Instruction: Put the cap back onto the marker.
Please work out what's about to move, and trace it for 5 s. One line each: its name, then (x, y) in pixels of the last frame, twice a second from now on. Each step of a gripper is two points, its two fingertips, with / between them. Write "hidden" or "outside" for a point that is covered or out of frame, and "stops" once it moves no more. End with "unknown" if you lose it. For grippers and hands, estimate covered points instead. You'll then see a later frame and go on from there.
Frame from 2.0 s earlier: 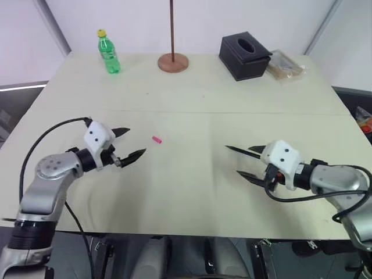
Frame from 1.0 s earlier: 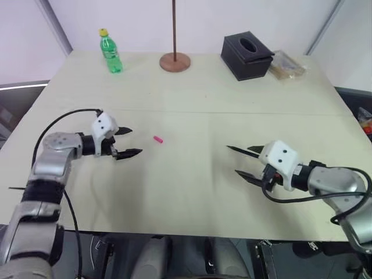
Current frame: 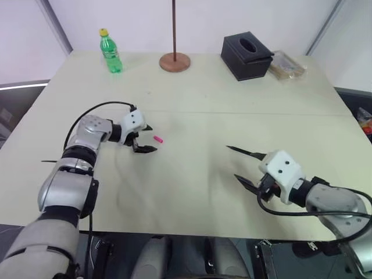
pink marker cap: (158, 139) (158, 139) (162, 141) (162, 141) (163, 142) (164, 143) (165, 144) (166, 145) (167, 144) (168, 143) (172, 143)
left gripper: (153, 129)/(158, 149) (153, 130)/(159, 148) (158, 141)/(158, 144) (158, 141)/(159, 144) (161, 140)/(162, 147) (164, 139)/(166, 150) (167, 141)/(169, 149) (170, 143)/(171, 147) (172, 142)/(172, 146) (173, 141)/(173, 146) (178, 141)/(177, 146)
right gripper: (249, 154)/(234, 174) (251, 154)/(235, 174) (252, 154)/(236, 173) (253, 155)/(237, 174) (254, 154)/(237, 174) (254, 154)/(237, 173) (254, 153)/(238, 174) (253, 152)/(237, 172) (249, 148)/(236, 166) (244, 143)/(235, 159) (240, 145)/(233, 158)

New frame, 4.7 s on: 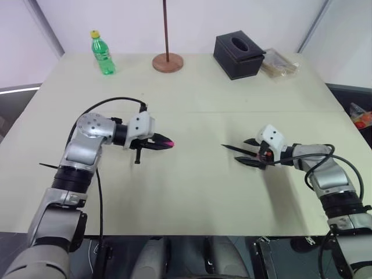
pink marker cap: (168, 143) (175, 142) (183, 141) (191, 144) (195, 146) (194, 147) (193, 146) (194, 145) (195, 145) stops
black marker: (241, 151) (237, 153) (233, 156) (227, 153) (224, 151) (224, 149) stops
left gripper: (173, 142)/(173, 147) (181, 141)/(180, 146) (188, 140)/(187, 145) (197, 143)/(195, 148) (200, 145)/(199, 150) (200, 146)/(198, 151) (199, 145)/(197, 150) (199, 144)/(198, 149) (200, 143)/(199, 149) stops
right gripper: (243, 142)/(234, 158) (238, 148)/(232, 158) (232, 153)/(231, 159) (226, 151)/(225, 155) (223, 149)/(222, 153) stops

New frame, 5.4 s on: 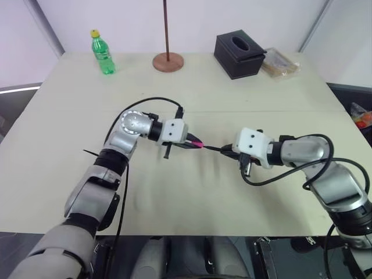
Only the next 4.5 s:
pink marker cap: (197, 144) (198, 145) (198, 146) (196, 144) (195, 145) (195, 147) (195, 147) (195, 147) (204, 148) (234, 138)
black marker: (221, 149) (217, 149) (217, 150) (213, 147) (212, 148) (212, 150) (211, 151) (211, 150) (220, 151) (248, 146)
left gripper: (202, 142)/(201, 148) (203, 144)/(202, 149) (203, 145)/(202, 150) (201, 142)/(200, 148) (200, 144)/(200, 149) (201, 145)/(200, 150) (201, 146)/(200, 151) (201, 145)/(198, 154) (197, 142)/(192, 168) (181, 128)/(186, 153)
right gripper: (221, 148)/(220, 152) (217, 148)/(216, 152) (217, 148)/(216, 152) (214, 145)/(214, 149) (214, 147)/(213, 151) (213, 148)/(213, 152) (213, 149)/(213, 153) (213, 148)/(212, 152) (221, 149)/(220, 153) (249, 145)/(248, 149)

